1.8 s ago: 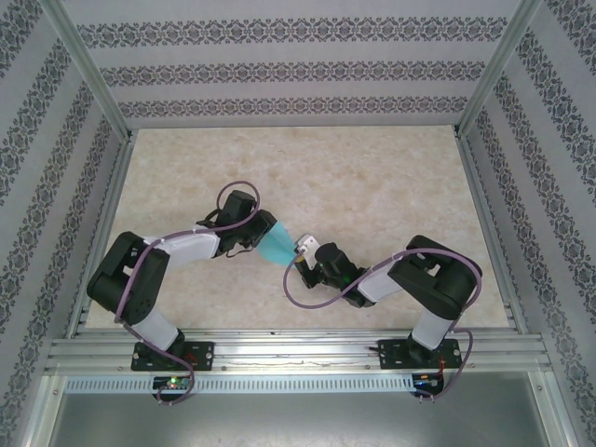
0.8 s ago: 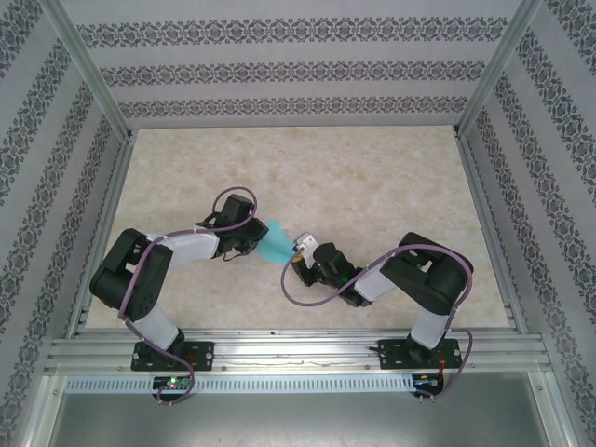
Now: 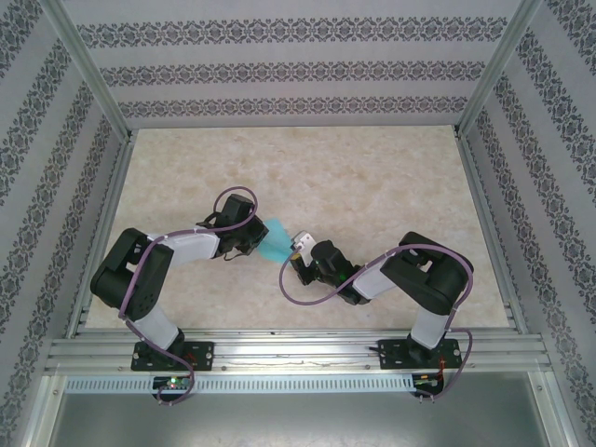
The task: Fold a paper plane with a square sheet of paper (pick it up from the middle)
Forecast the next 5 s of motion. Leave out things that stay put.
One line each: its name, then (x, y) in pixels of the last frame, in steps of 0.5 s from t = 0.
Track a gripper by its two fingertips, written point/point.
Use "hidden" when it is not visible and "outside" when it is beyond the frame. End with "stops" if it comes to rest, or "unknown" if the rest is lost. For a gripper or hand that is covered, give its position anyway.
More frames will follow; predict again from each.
robot's left gripper: (264, 234)/(265, 233) (263, 232)/(263, 232) (257, 229)/(263, 221) (250, 233)/(257, 223) (257, 233)/(259, 231) (260, 232)/(260, 231) (260, 232)/(260, 231) (252, 230)/(258, 222) (242, 224)/(248, 217) (243, 224)/(248, 218) (250, 229)/(253, 226)

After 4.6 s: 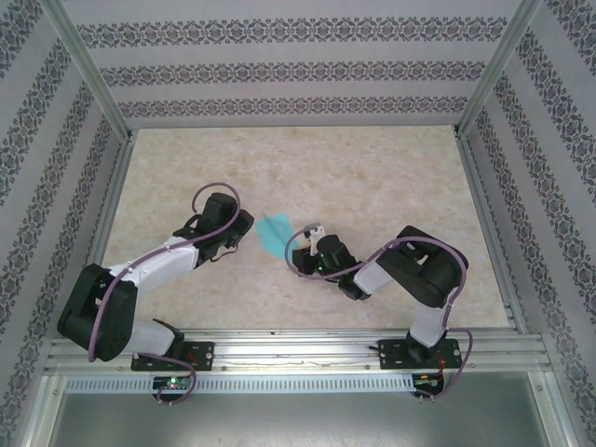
robot's left gripper: (244, 225)/(249, 220) (251, 228)/(254, 225) (257, 223)/(265, 214) (253, 229)/(263, 217) (248, 234)/(258, 222) (259, 232)/(262, 229) (262, 230)/(262, 229) (263, 227)/(263, 227) (263, 228)/(263, 227) (262, 229)/(263, 228) (256, 233)/(262, 224)

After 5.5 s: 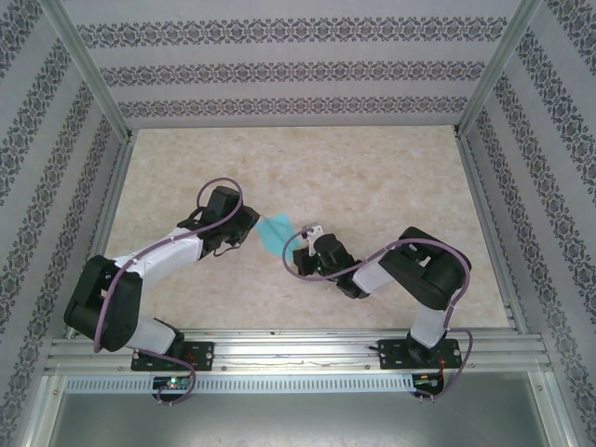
robot's left gripper: (249, 227)/(255, 218) (260, 230)/(264, 225) (271, 230)/(275, 226) (272, 230)/(275, 227) (275, 233)/(276, 231) (274, 239)/(274, 238) (274, 239)/(274, 238) (281, 224)/(282, 224) (280, 228)/(282, 225) (276, 234)/(276, 234) (272, 240)/(272, 240)

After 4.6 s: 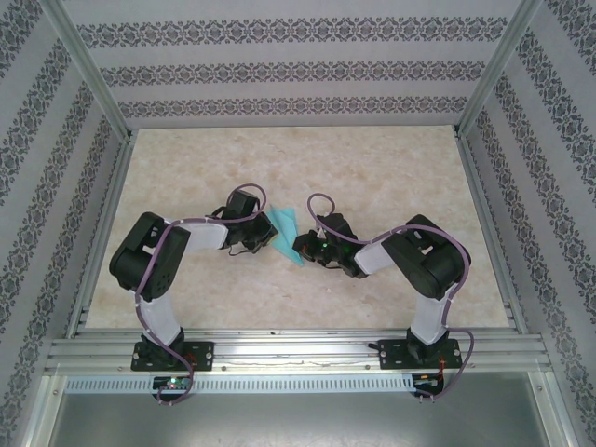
robot's left gripper: (275, 236)/(275, 236) (272, 240)/(272, 240) (272, 239)/(273, 238) (280, 229)/(280, 228) stops

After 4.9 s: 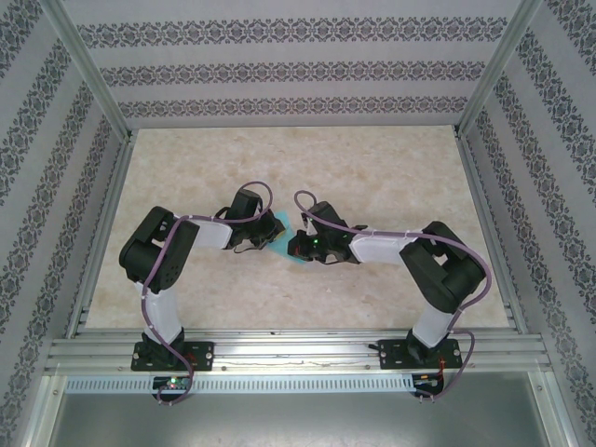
robot's left gripper: (283, 231)/(283, 231) (283, 231)/(283, 231) (283, 232)/(283, 231) (283, 232)/(283, 232) (283, 232)/(283, 231) (282, 232)/(283, 231) (282, 232)/(283, 231) (282, 232)/(283, 231) (282, 232)/(283, 231) (284, 232)/(285, 231) (289, 243)/(289, 242)
robot's right gripper: (289, 252)/(289, 252) (295, 256)/(295, 257) (296, 260)/(296, 261) (298, 263)/(299, 263) (298, 260)/(298, 260) (291, 251)/(291, 251) (301, 266)/(301, 266) (302, 261)/(302, 262) (294, 257)/(294, 257) stops

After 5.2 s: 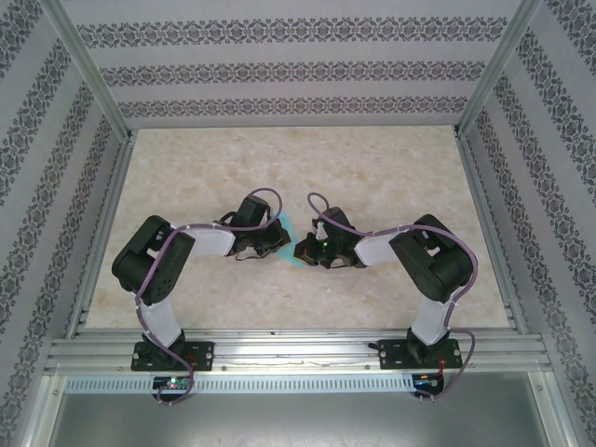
turquoise folded paper: (282, 238) (278, 231) (274, 225) stops
robot's left gripper: (289, 242)/(289, 242) (285, 244)/(285, 244) (276, 228)/(276, 228) (277, 230)/(278, 229) (277, 229)/(278, 229) (271, 219)/(271, 219) (269, 220)/(269, 219) (265, 217)/(265, 217) (257, 210)/(258, 210) (242, 192)/(243, 192) (273, 224)/(274, 223)
robot's right gripper: (294, 257)/(294, 257) (294, 257)/(294, 257) (294, 257)/(294, 257) (285, 241)/(285, 241) (288, 244)/(288, 244) (290, 247)/(290, 247) stops

